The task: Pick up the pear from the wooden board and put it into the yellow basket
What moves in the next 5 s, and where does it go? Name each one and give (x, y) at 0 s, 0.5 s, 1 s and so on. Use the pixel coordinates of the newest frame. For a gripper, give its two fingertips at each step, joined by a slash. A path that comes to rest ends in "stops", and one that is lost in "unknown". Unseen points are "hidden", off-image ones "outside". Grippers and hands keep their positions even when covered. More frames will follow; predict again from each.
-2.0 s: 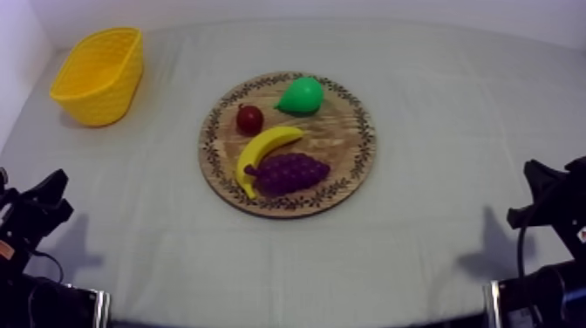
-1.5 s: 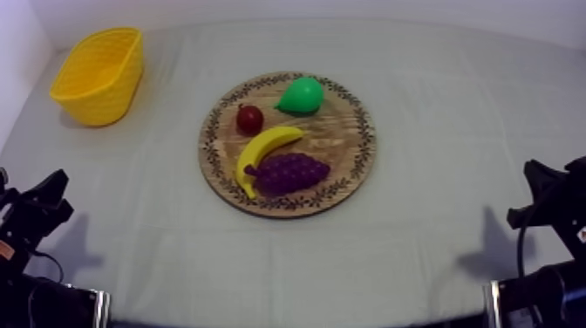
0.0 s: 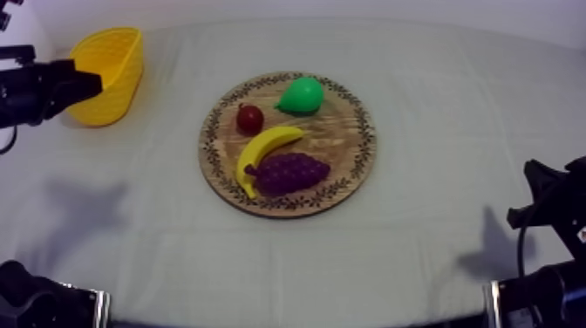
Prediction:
robot's left gripper: (99, 95)/(99, 95) (162, 45)/(163, 45) (248, 17)/(248, 17) (301, 22)/(301, 22) (294, 27)/(294, 27) (279, 30)/(279, 32) (263, 22)/(273, 42) (260, 29)/(283, 65) (278, 55)/(301, 92) (285, 78)/(308, 112) (292, 89)/(312, 115)

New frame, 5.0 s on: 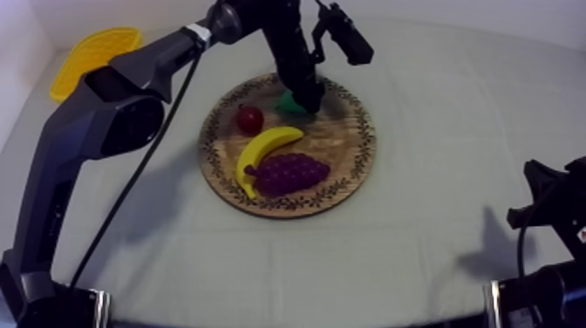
green pear: (301, 96) (301, 93) (295, 70) (268, 48) (207, 35) (137, 34) (95, 40) (94, 54) (113, 71) (115, 76) (115, 76)
robot's left gripper: (292, 89)/(312, 115) (290, 92)/(309, 116) (288, 61)/(311, 89) (256, 40)/(280, 69) (195, 30)/(220, 53) (124, 32)/(149, 47) (75, 37)/(101, 45) (76, 53)/(102, 58) (76, 65)/(111, 68) (78, 46)/(105, 48) (95, 23)/(109, 25)

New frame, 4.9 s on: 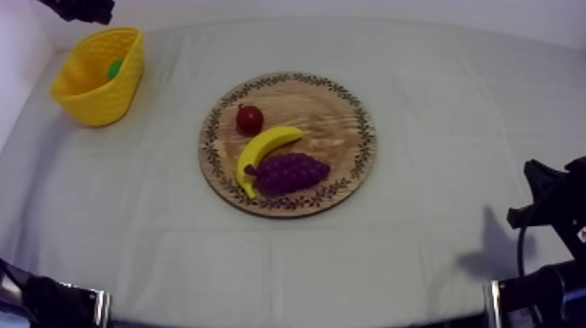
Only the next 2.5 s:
robot's left gripper: (92, 25)/(109, 27) (102, 30)/(108, 32) (88, 91)/(89, 91) (78, 168)/(78, 168) (71, 186)/(71, 186) (66, 172)/(66, 172)

